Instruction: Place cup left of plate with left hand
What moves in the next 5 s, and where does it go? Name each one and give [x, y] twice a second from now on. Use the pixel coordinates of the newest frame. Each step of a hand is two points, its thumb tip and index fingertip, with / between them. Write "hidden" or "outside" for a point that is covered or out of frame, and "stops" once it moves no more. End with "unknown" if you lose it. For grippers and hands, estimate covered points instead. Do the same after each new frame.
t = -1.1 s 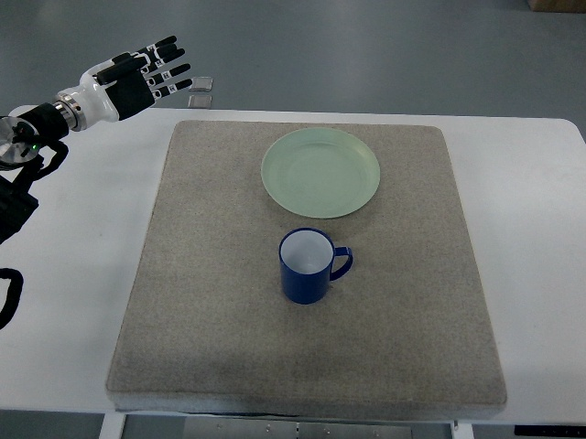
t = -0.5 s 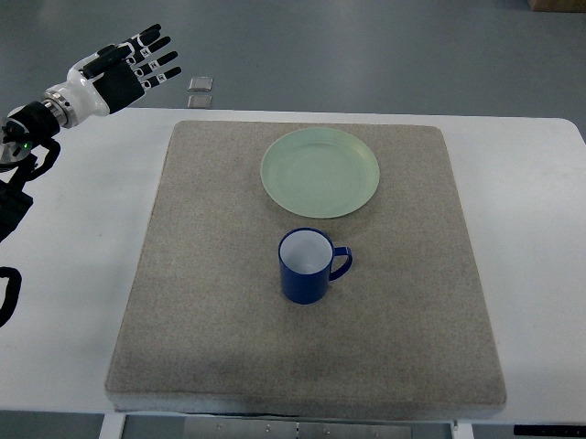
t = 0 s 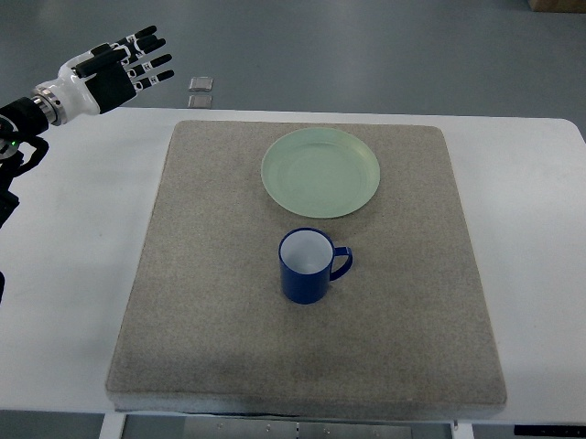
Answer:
blue mug with white interior: [309, 265] [309, 265] [309, 265] [309, 265] [309, 265] [309, 266] [302, 251] [284, 211] [196, 127] [186, 142] [193, 159]
black and white robot hand: [125, 53]/[155, 28] [221, 130]/[232, 87] [244, 256]/[266, 190] [280, 287]/[307, 219] [299, 288]/[326, 221] [306, 292]/[334, 229] [302, 270]/[327, 218] [286, 223]/[308, 179] [206, 131]/[209, 92] [200, 144]/[193, 108] [208, 162]/[199, 127]

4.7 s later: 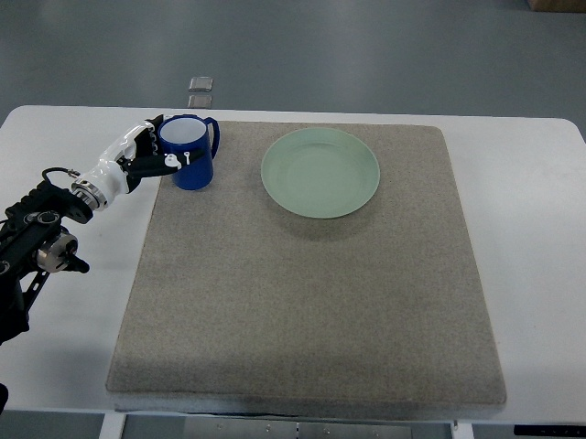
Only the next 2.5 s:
blue mug with white interior: [189, 151] [196, 166] stops
black and white robot hand: [203, 153]/[194, 119] [210, 168]/[203, 132] [191, 126]/[179, 77] [165, 72]/[154, 31] [150, 53]/[152, 28] [144, 49]/[156, 32]

